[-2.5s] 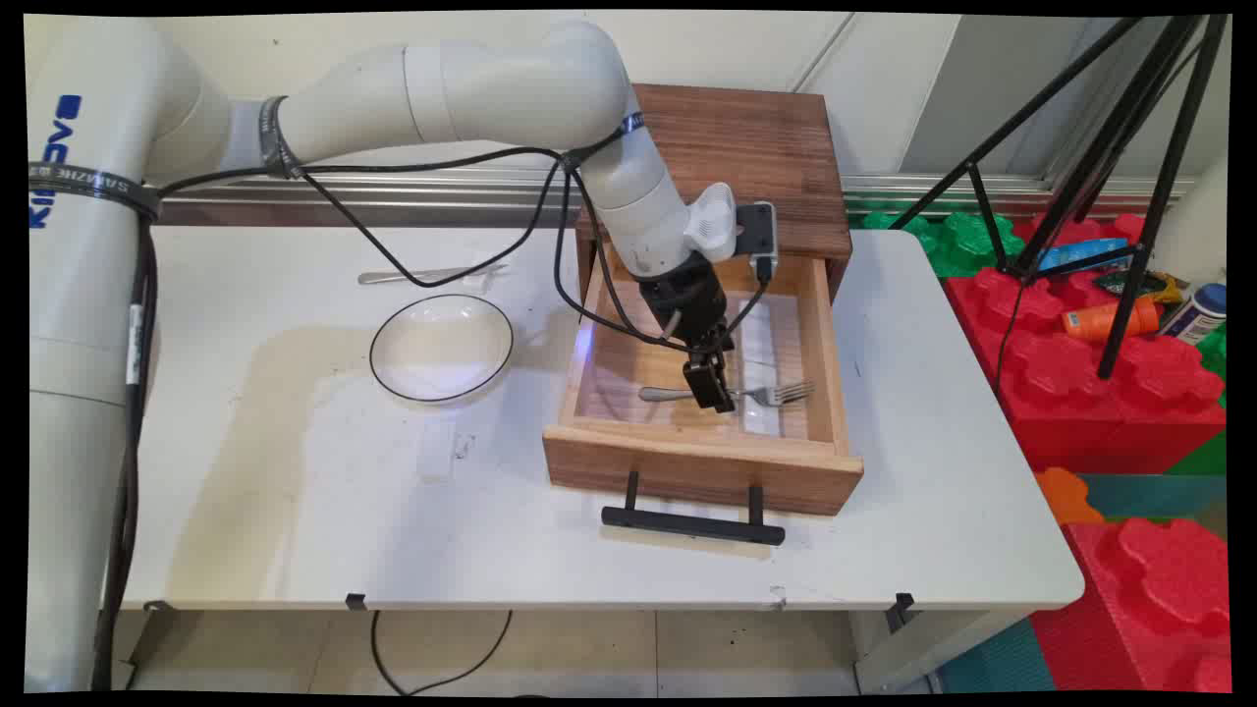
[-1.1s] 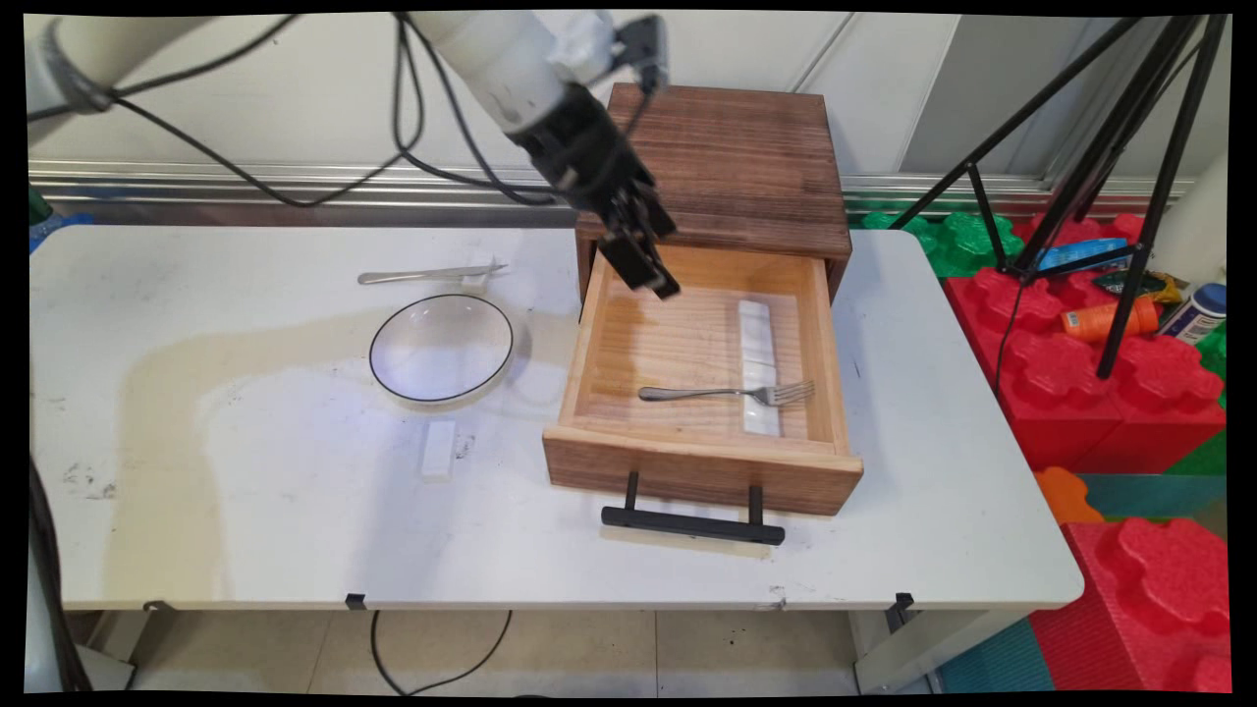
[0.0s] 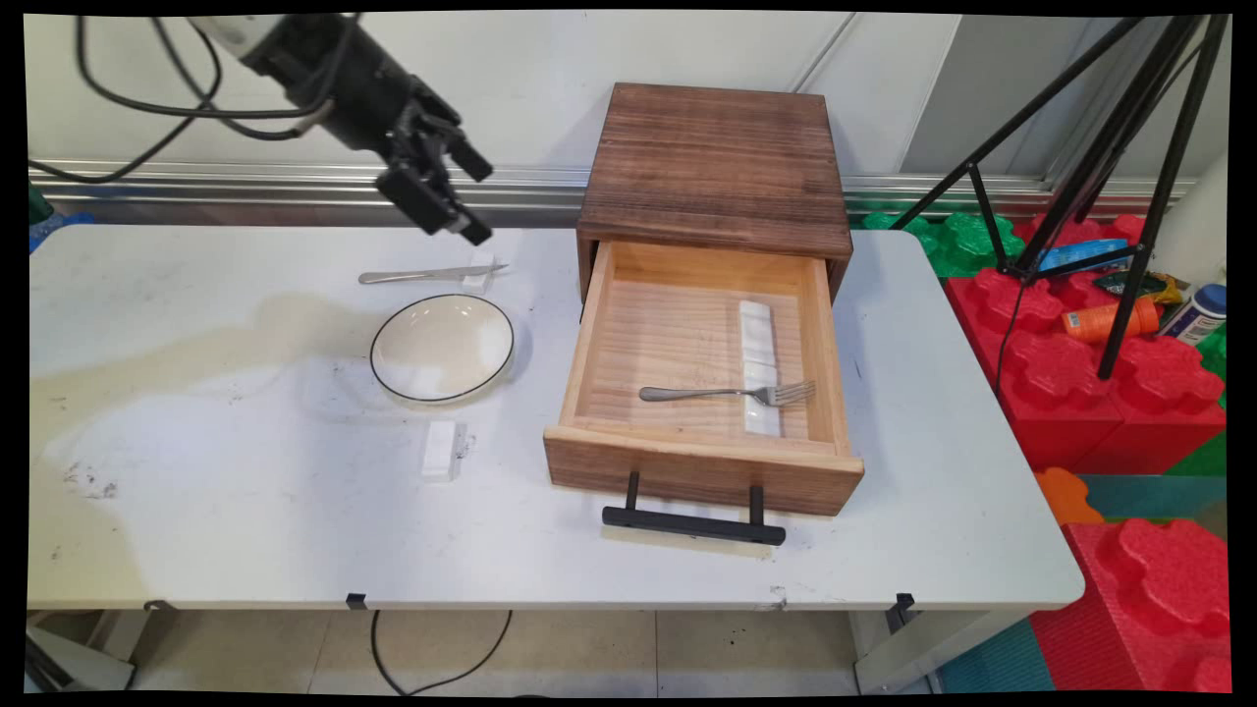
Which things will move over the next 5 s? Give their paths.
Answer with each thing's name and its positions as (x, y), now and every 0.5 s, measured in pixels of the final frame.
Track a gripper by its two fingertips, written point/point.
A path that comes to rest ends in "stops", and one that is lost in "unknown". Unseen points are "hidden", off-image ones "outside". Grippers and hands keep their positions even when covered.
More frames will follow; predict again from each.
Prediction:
black robot gripper: (483, 238)/(485, 173) (450, 237)/(452, 172) (416, 236)/(418, 171) (418, 234)/(420, 175) (422, 241)/(426, 185) (424, 256)/(430, 204) (429, 272)/(436, 225) (432, 281)/(441, 236) (439, 283)/(446, 255) (444, 281)/(448, 269) (437, 267)/(441, 255)

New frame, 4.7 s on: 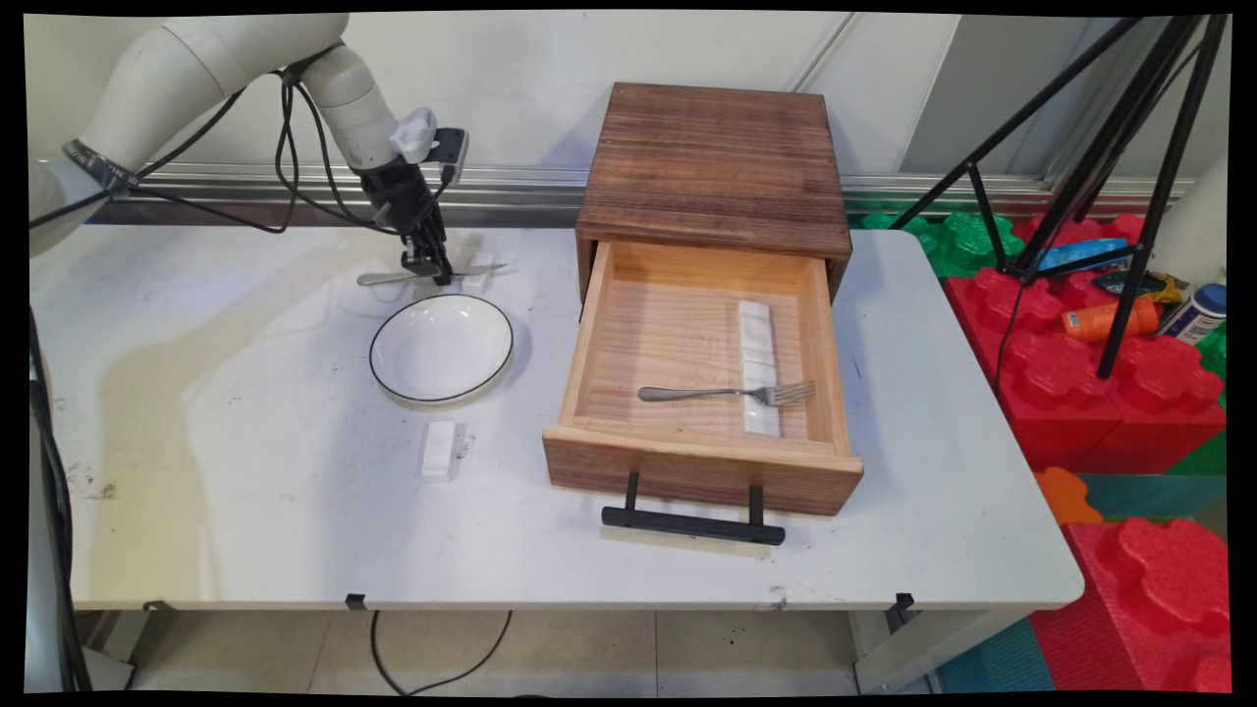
silver table knife: (430, 273) (420, 251) (412, 212) (468, 177) (533, 153) (619, 169) (683, 201) (704, 242) (715, 278) (711, 304) (707, 320)
black robot gripper: (444, 281)/(448, 269) (434, 258)/(438, 247) (432, 216)/(434, 204) (484, 184)/(486, 171) (546, 163)/(548, 149) (633, 177)/(635, 163) (697, 209)/(697, 196) (718, 250)/(718, 237) (728, 286)/(729, 272) (723, 311)/(725, 300) (721, 328)/(723, 316)

